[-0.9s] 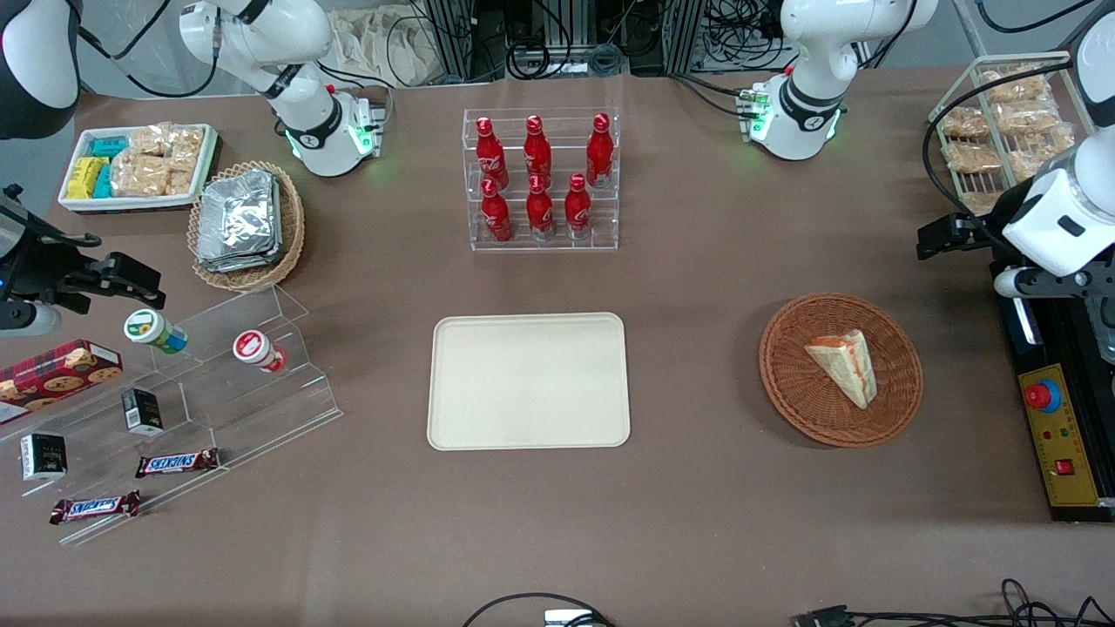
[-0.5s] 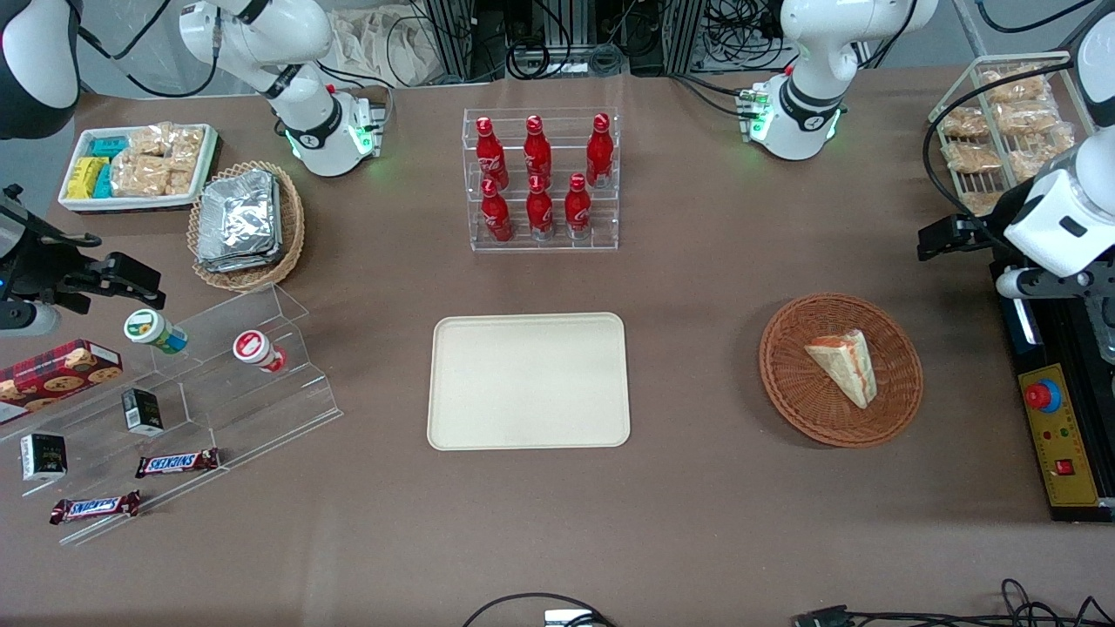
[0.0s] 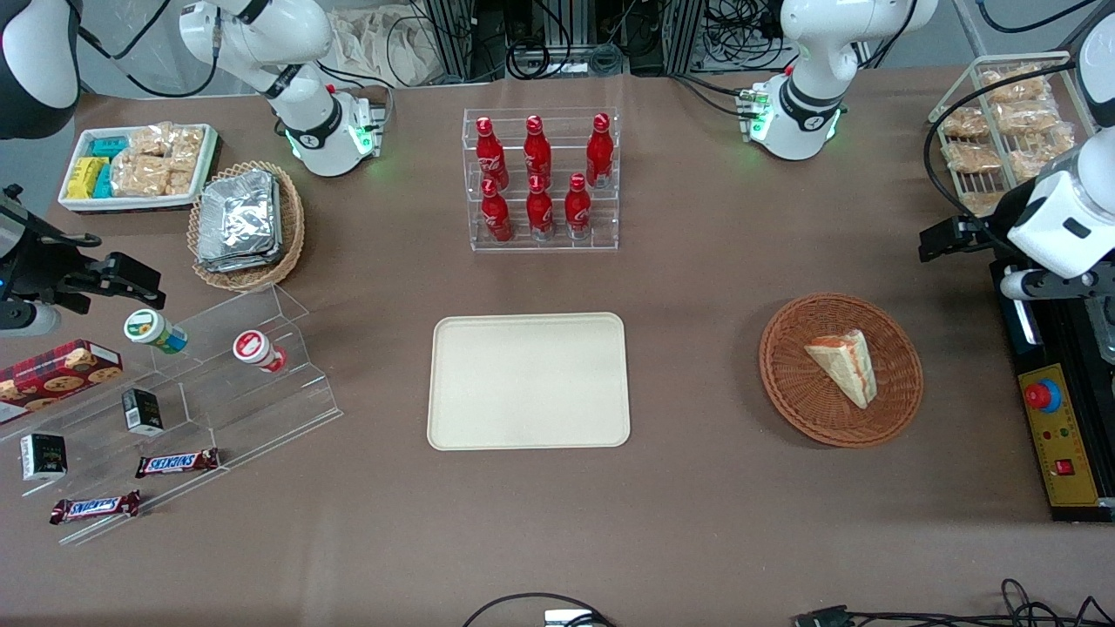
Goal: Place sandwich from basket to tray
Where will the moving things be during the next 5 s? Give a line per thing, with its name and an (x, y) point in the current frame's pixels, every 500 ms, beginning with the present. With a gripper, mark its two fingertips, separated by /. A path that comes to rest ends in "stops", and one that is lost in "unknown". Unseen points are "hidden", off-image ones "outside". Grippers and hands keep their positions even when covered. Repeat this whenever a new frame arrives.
wrapped triangular sandwich: (845, 364) (845, 364) (845, 364) (845, 364) (845, 364) (845, 364) (839, 362) (775, 360) (679, 361) (622, 363) (609, 369)
gripper: (924, 255)/(992, 251) (914, 283)/(971, 259) (887, 334)/(936, 309) (863, 366)/(902, 339) (843, 379)/(878, 353) (835, 377)/(866, 353) (840, 369)/(849, 362) (787, 363)/(796, 361) (666, 371)/(675, 371) (611, 371)/(618, 372) (594, 369)/(621, 372)

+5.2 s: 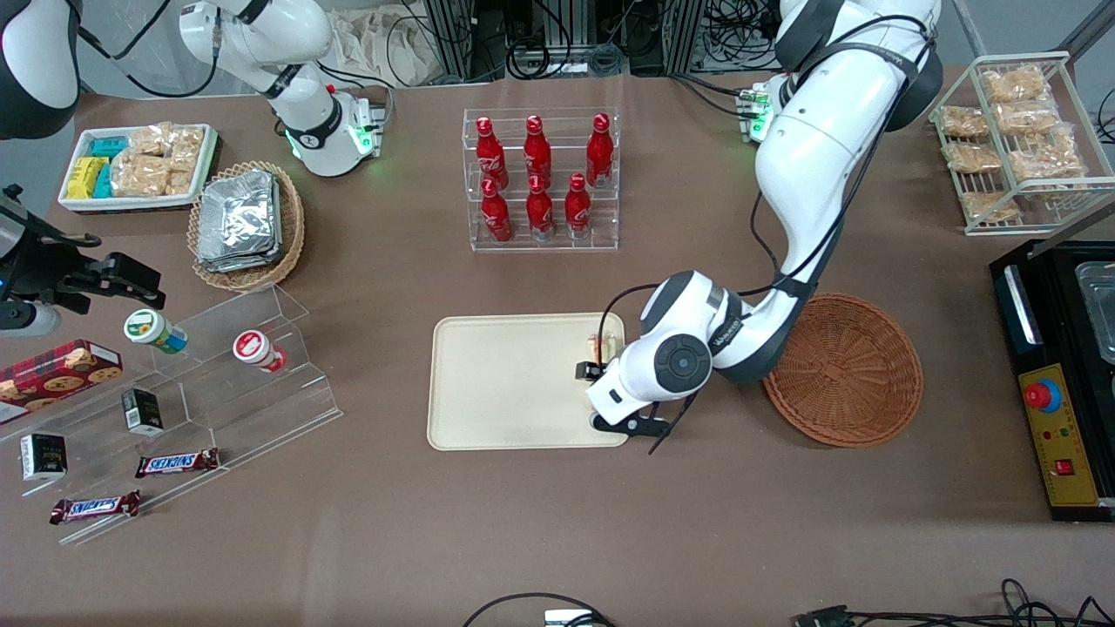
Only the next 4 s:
gripper: (588, 376)/(632, 381) (707, 369)/(763, 366) (872, 276)/(942, 269) (910, 262)/(981, 252) (916, 255)/(984, 244) (915, 256)/(984, 246) (918, 264)/(989, 263) stops

